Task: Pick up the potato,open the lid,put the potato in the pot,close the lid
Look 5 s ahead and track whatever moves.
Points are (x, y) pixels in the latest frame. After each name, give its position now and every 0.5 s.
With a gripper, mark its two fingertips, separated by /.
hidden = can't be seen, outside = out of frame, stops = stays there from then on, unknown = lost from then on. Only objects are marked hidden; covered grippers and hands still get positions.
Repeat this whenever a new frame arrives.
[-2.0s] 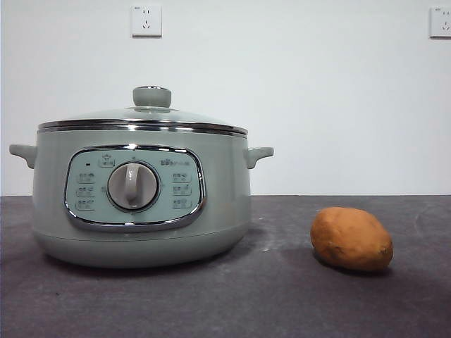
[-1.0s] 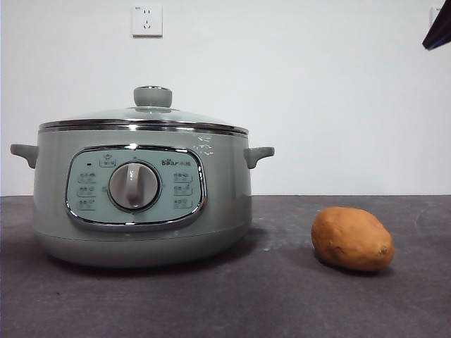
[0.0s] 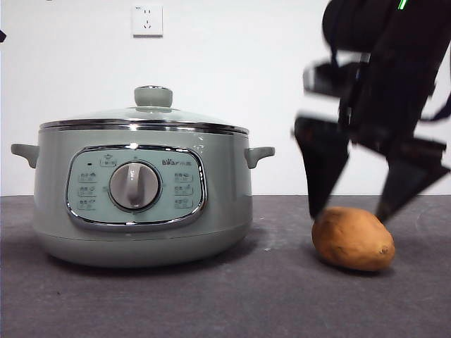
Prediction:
orange-brown potato: (352, 239) (359, 204) (387, 136) (405, 111) (399, 108) (356, 84) (235, 52) (160, 144) hidden hidden hidden
glass pot lid with knob: (144, 114) (144, 114) (144, 114) (144, 114) (136, 93) (111, 24) hidden hidden hidden hidden (113, 51)
left gripper: (4, 38)/(49, 0) (10, 33)/(54, 0) (75, 55)/(117, 21) (134, 103)/(180, 90) (136, 105)/(173, 102) outside outside outside outside outside outside
right gripper: (314, 218)/(379, 221) (321, 207)/(386, 202) (345, 148)/(416, 141) (361, 125)/(435, 116) (356, 121)/(429, 114) (317, 92)/(385, 96) (205, 55)/(256, 69) (135, 159)/(181, 161) (131, 174)/(186, 177) (129, 146)/(192, 155) outside

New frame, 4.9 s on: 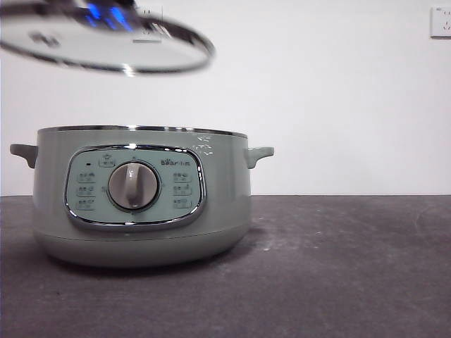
glass pot lid with knob: (104, 36) (145, 109) (148, 110) (145, 113) stops
left gripper: outside (137, 101)/(173, 99) (139, 102)/(176, 99) (136, 104)/(174, 102) (133, 105)/(174, 103) (123, 56)/(162, 46) outside outside (65, 30)/(102, 0) outside outside
right gripper: outside outside outside outside outside outside outside outside (414, 68)/(450, 99) (421, 77)/(450, 107) (421, 77)/(450, 107)

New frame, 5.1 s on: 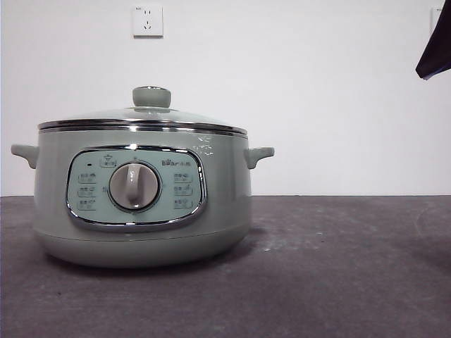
right gripper: (421, 77)/(450, 107) (421, 76)/(450, 106) (441, 44)/(450, 75) outside outside outside outside outside outside outside outside

